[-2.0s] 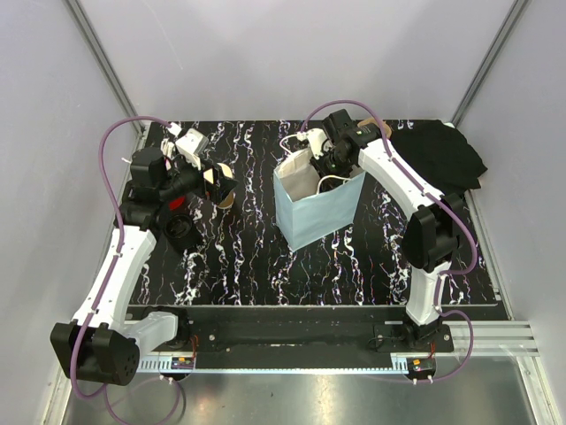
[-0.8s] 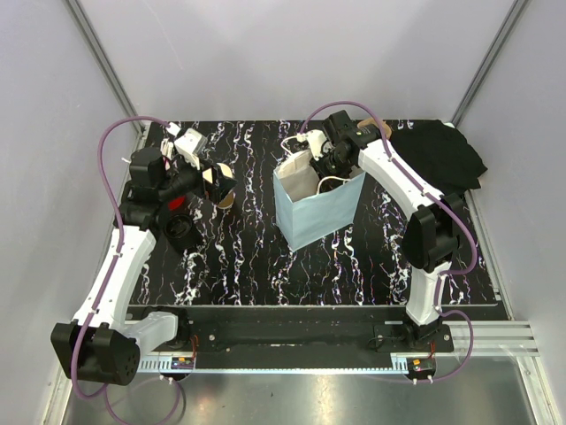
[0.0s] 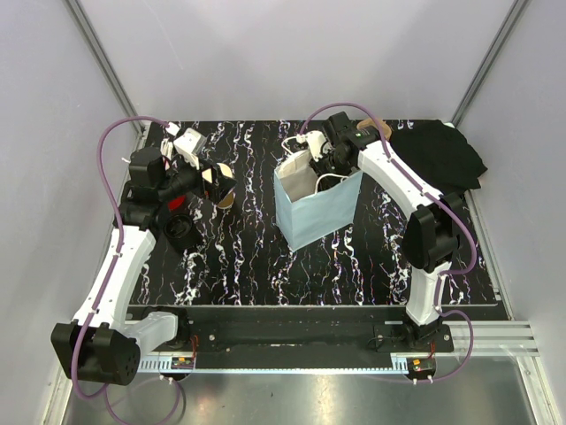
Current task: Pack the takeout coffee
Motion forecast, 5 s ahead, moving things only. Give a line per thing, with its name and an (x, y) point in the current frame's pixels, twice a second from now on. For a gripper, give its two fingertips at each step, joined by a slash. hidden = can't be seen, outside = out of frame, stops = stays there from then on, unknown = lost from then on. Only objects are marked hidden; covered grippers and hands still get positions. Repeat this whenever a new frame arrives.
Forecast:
robot's left gripper: (212, 165)/(236, 180) (211, 164)/(235, 179) (211, 164)/(235, 179) (211, 164)/(235, 179) (210, 164)/(234, 179) (209, 163)/(234, 178) (208, 163)/(233, 178) (195, 162)/(223, 175) (170, 152)/(202, 166) (157, 166)/(187, 173) (153, 164)/(181, 169)
robot's right gripper: (325, 192)/(325, 192) (324, 195)/(329, 190) (323, 194)/(334, 183) (322, 182)/(339, 164) (329, 172)/(350, 148) (342, 168)/(366, 143) (378, 161)/(409, 144) (381, 176)/(411, 165) (374, 183)/(403, 174) (371, 184)/(399, 175) (370, 186)/(397, 177)

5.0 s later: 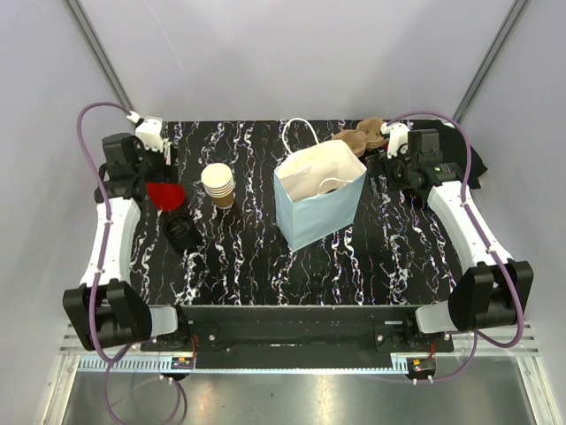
white wrapped straw: hidden (152, 175) (152, 175) (152, 175) (152, 175) (152, 174) (152, 169) (155, 152) (163, 138) (235, 133) (282, 156)
robot's left gripper: (152, 162)/(180, 167) (132, 153)/(161, 156) (139, 161)/(160, 162) (146, 165)/(157, 166) (145, 168)/(157, 169) (149, 170)/(152, 170) (148, 163)/(148, 163) (141, 147)/(141, 147) (141, 134)/(141, 134) (208, 126)/(208, 126) (270, 150)/(270, 150)

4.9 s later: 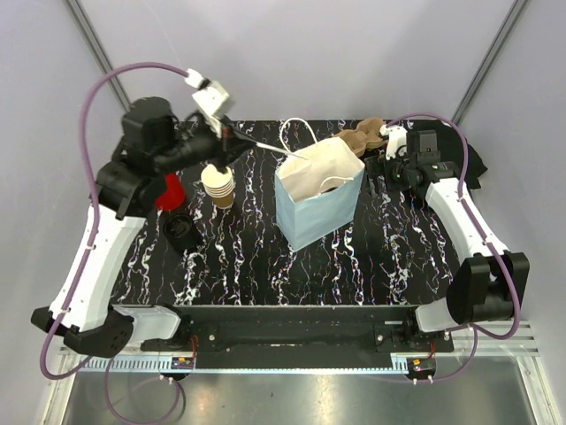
light blue paper bag: (317, 193) (317, 193) (317, 192) (317, 192) (317, 192) (317, 192) (313, 192) (306, 193) stops
white wrapped straw: (279, 150) (291, 172) (295, 172) (296, 171) (296, 172) (296, 172) (293, 172) (286, 172) stops
robot's left gripper: (255, 140)/(255, 140) (276, 167)/(276, 167) (280, 170)/(282, 171) (267, 156)/(289, 175) (213, 127)/(247, 144) (195, 139)/(228, 151) (188, 146)/(219, 157) (172, 151)/(203, 158) (173, 155)/(202, 160) (164, 149)/(194, 154) (141, 132)/(178, 143)
robot's right gripper: (367, 189)/(393, 181) (367, 189)/(394, 181) (367, 189)/(394, 181) (367, 189)/(393, 181) (367, 190)/(393, 181) (368, 186)/(394, 177) (354, 190)/(377, 182) (346, 207)/(364, 199) (356, 205)/(377, 196) (395, 160)/(431, 147) (408, 148)/(449, 132)

